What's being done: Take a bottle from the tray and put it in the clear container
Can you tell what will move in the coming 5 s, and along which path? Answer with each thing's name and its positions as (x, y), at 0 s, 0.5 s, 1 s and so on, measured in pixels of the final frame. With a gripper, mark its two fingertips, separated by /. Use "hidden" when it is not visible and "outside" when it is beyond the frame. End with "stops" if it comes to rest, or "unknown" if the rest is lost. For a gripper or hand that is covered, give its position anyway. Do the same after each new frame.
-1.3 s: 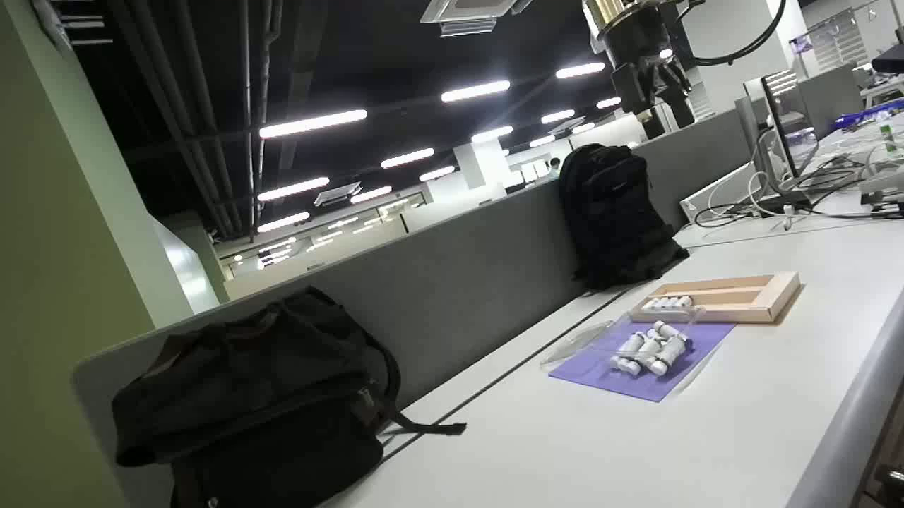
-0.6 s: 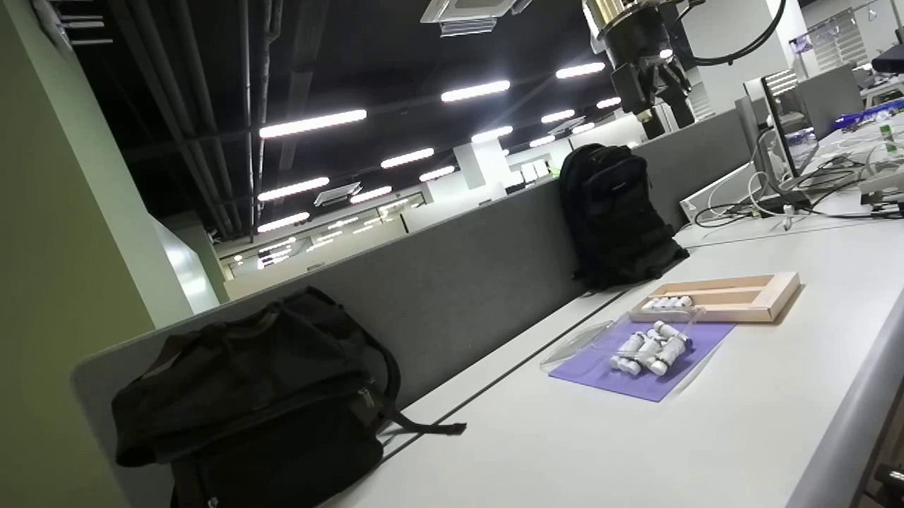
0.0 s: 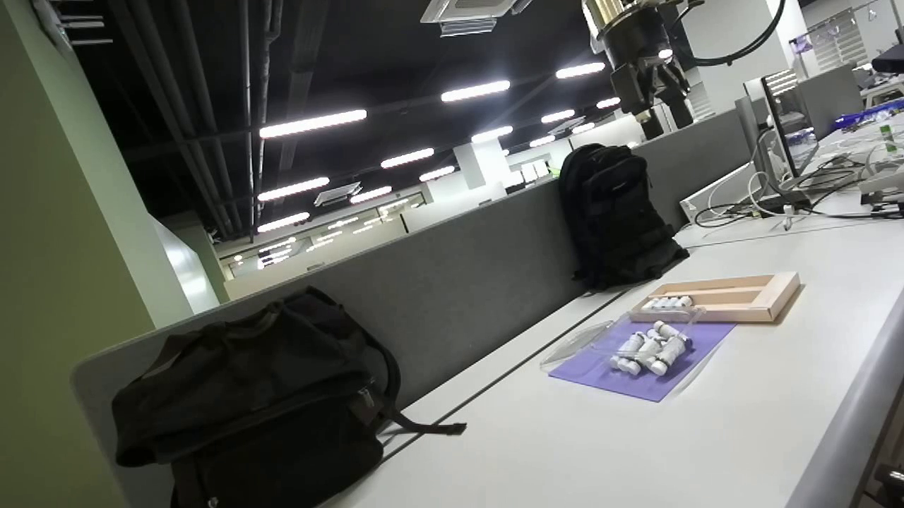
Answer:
gripper: (682, 126)/(656, 136) (656, 176)/(632, 187) (651, 234)/(639, 246) (646, 238)/(636, 250) (647, 246)/(652, 261) (670, 238)/(689, 240) (670, 236)/(690, 237) (670, 236)/(690, 237) (664, 234)/(691, 235) (652, 254)/(687, 252) (651, 275)/(686, 272)

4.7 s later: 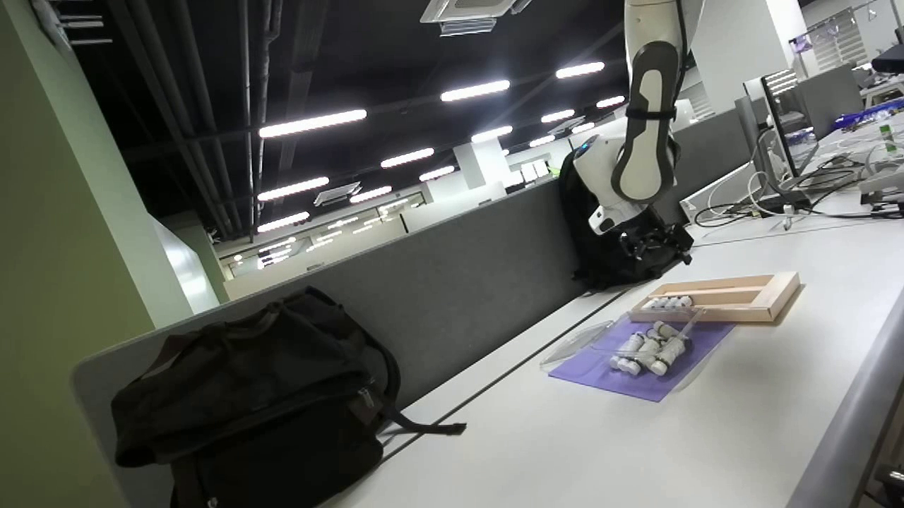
small white bottle: (684, 302) (684, 302) (684, 302) (684, 302) (684, 302) (684, 302) (686, 301) (682, 299) (655, 294) (630, 296) (618, 318)
gripper: (651, 263)/(686, 261) (651, 275)/(686, 272) (651, 282)/(688, 280) (662, 298)/(701, 295) (671, 305)/(709, 303) (675, 313)/(713, 313) (678, 312)/(699, 312) (681, 309)/(692, 310) (656, 284)/(667, 285) (624, 303)/(635, 303) (614, 313)/(626, 312)

